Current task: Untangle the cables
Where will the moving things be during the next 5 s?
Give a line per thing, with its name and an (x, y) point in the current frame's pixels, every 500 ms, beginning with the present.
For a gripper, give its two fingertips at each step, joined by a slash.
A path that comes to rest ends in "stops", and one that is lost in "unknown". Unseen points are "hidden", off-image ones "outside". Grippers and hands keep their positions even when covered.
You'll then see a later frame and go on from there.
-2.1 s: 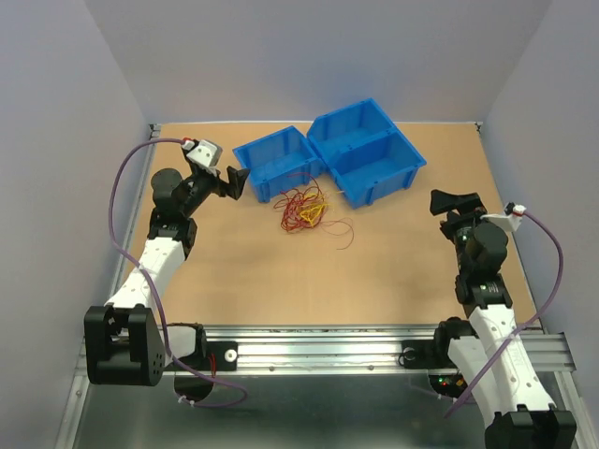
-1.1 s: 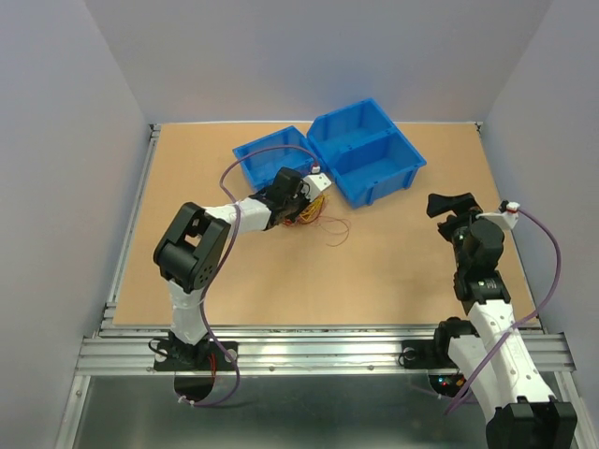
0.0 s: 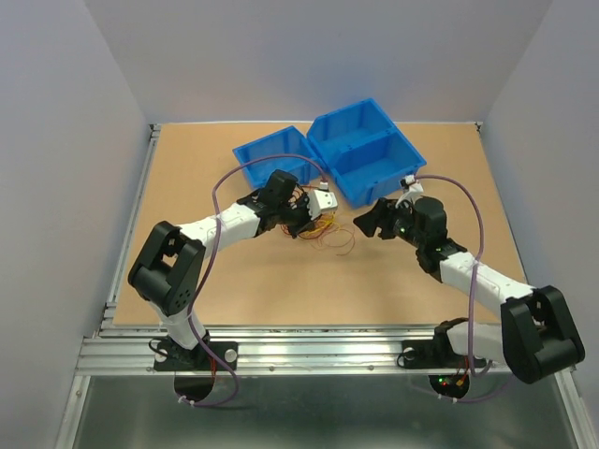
red and yellow cable tangle: (312, 221) (312, 221) (314, 222) (319, 226) (325, 229) (329, 231) stops
thin pale yellow cable: (321, 220) (321, 220) (324, 219) (332, 216) (341, 213) (347, 211) (350, 212) (352, 214) (352, 215) (357, 211) (360, 209)
thin pink cable: (310, 222) (310, 222) (311, 223) (316, 227) (321, 230) (326, 232) (329, 231) (330, 230) (330, 230) (330, 230) hidden
robot's left gripper: (316, 228)/(316, 228) (316, 230)/(316, 230) (302, 215)/(302, 215) (289, 199)/(299, 213) (306, 194)/(317, 217) (339, 204)/(346, 223) (337, 209)/(345, 230) (317, 193)/(335, 224) (322, 202)/(337, 235) (339, 215)/(349, 247) (356, 214)/(363, 237)
robot's right gripper: (352, 220)/(367, 219) (334, 212)/(348, 209) (364, 196)/(364, 196) (370, 200)/(370, 200) (361, 199)/(361, 199) (359, 187)/(359, 187) (363, 193)/(363, 193) (368, 196)/(368, 196) (368, 200)/(368, 200) (374, 195)/(374, 195) (372, 196)/(372, 196)

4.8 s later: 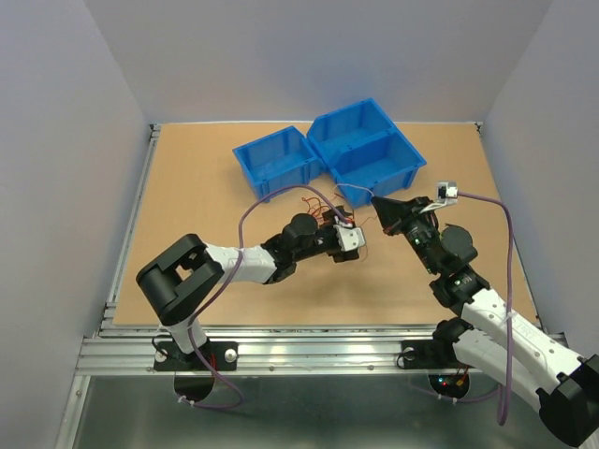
red and yellow cable tangle: (333, 230) (335, 234) (334, 233) (328, 230) (328, 232) (328, 234) (325, 236) stops
thin pale yellow cable: (357, 211) (368, 205) (407, 201) (454, 204) (410, 207) (366, 209) (347, 224) (340, 228) (338, 229) (334, 228) (330, 227)
robot's left gripper: (352, 214)/(361, 242) (356, 223)/(358, 230) (349, 219)/(350, 222) (340, 210)/(342, 212) (342, 211)/(343, 212) (344, 215)/(345, 217) (343, 227)/(343, 228) (338, 227)/(339, 232) (335, 222)/(336, 226) (335, 221)/(335, 221) (334, 215)/(334, 216)
robot's right gripper: (372, 196)/(372, 196) (384, 194)/(384, 194) (431, 195)/(431, 195) (492, 205)/(492, 205) (437, 194)/(437, 194) (380, 198)/(396, 201) (357, 209)/(371, 208) (352, 215)/(352, 215) (346, 210)/(357, 208) (344, 216)/(355, 214) (331, 218)/(346, 212)

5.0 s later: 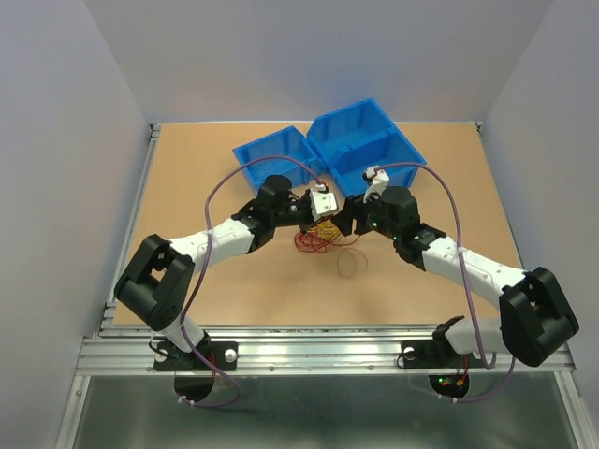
red and yellow cable tangle: (323, 237) (323, 237) (322, 236) (321, 235) (321, 235) (321, 239) (321, 239) (322, 239) (330, 238) (347, 243) (350, 244)
thin pale yellow cable: (329, 227) (329, 227) (328, 227) (327, 226) (327, 226) (327, 228) (327, 229) (328, 228) (338, 220) (357, 208) (356, 210)
thin pink cable: (318, 239) (318, 239) (318, 238) (317, 238) (317, 238) (317, 240) (317, 240) (318, 240) (326, 239) (343, 241) (346, 243)
robot's left gripper: (334, 215)/(334, 216) (332, 214)/(332, 215) (331, 215)/(332, 216) (331, 214)/(331, 214) (329, 214)/(329, 215) (330, 222)/(330, 222) (331, 225)/(331, 225) (332, 219)/(332, 219) (320, 196)/(325, 213) (325, 198)/(329, 219) (349, 216)/(351, 243)
robot's right gripper: (331, 218)/(346, 212) (332, 217)/(343, 212) (332, 213)/(338, 210) (328, 212)/(342, 205) (341, 209)/(352, 203) (328, 227)/(338, 217) (324, 232)/(331, 223) (329, 223)/(329, 223) (342, 208)/(342, 208) (373, 191)/(373, 191) (366, 196)/(366, 196)

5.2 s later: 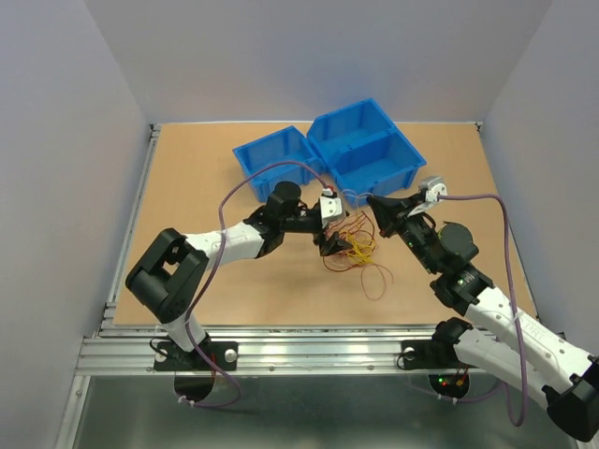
small blue bin: (278, 163) (278, 163) (278, 163) (278, 163) (278, 163) (278, 163) (278, 163) (273, 165) (268, 167) (264, 168) (262, 168)
thin pale yellow cable: (356, 211) (356, 213) (354, 213) (350, 198) (338, 165) (315, 135) (290, 142) (281, 147) (271, 151) (263, 156) (259, 163)
robot's left gripper: (350, 215)/(354, 246) (360, 215)/(363, 242) (365, 226)/(365, 228) (351, 202)/(351, 202) (346, 147)/(346, 147) (300, 129)/(300, 129) (274, 145)/(274, 145) (270, 169)/(270, 169) (255, 170)/(255, 170) (244, 172)/(246, 173) (234, 161)/(249, 167)
robot's right gripper: (366, 197)/(366, 197) (365, 198)/(365, 198) (364, 200)/(364, 200) (367, 201)/(382, 195) (344, 217)/(363, 212) (354, 205)/(375, 203) stops

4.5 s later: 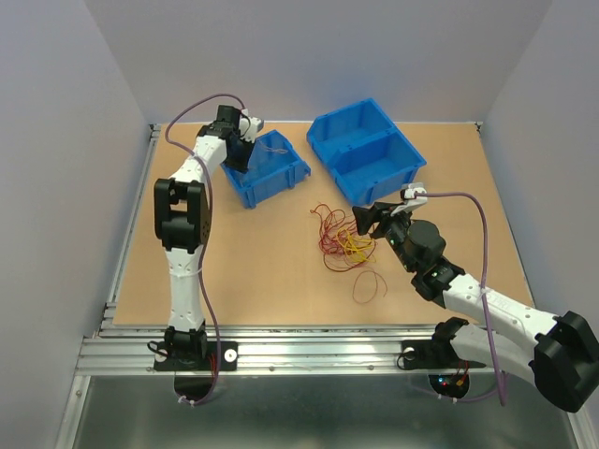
red and yellow cable tangle: (346, 242) (346, 242) (346, 242) (347, 243) (349, 244) (349, 244) (348, 244) (340, 240) (325, 234) stops
thin pale yellow cable: (263, 155) (260, 163) (257, 167) (257, 167) (257, 167) (257, 167) (257, 167) (257, 167) (257, 167) (257, 167) hidden
thin pink cable: (342, 241) (342, 241) (342, 241) (342, 242) (344, 243) (344, 243) (342, 241) (332, 234) (317, 217) (313, 181) (319, 183)
robot's left gripper: (245, 172)/(246, 173) (235, 163)/(249, 169) (248, 146)/(275, 163) (318, 180)/(335, 205) (341, 213)/(353, 240) (351, 230)/(359, 248) (351, 232)/(351, 232) (325, 204)/(325, 204) (321, 193)/(321, 193) (313, 113)/(313, 113) (317, 114)/(317, 114)
robot's right gripper: (354, 205)/(373, 202) (353, 206)/(373, 202) (348, 204)/(368, 203) (364, 201)/(386, 206) (380, 209)/(392, 214) (384, 207)/(396, 213) (380, 213)/(391, 217) (362, 214)/(373, 216) (333, 229)/(348, 226) (330, 232)/(344, 227) (331, 224)/(347, 219)

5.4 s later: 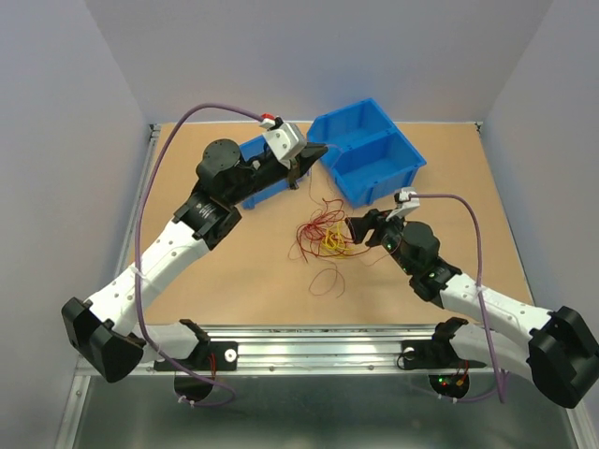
thin pink cable: (326, 194) (358, 171) (359, 148) (356, 161) (362, 174) (360, 180) (357, 181) (357, 181) (358, 179) (362, 175) (362, 175)
robot's left gripper: (327, 146)/(327, 146) (355, 100)/(355, 100) (358, 82)/(358, 82) (360, 97)/(360, 97) (376, 149)/(376, 149) (378, 156)/(379, 157) (362, 134)/(379, 158) (311, 143)/(329, 166) (296, 187)/(314, 208) (305, 207)/(314, 234) (306, 215)/(313, 241)
robot's right gripper: (346, 217)/(364, 214) (351, 214)/(370, 212) (370, 212)/(391, 217) (397, 205)/(417, 215) (408, 204)/(426, 216) (407, 205)/(425, 217) (406, 205)/(425, 217) (392, 213)/(413, 222) (361, 219)/(380, 221) (341, 233)/(354, 230) (332, 237)/(345, 233)

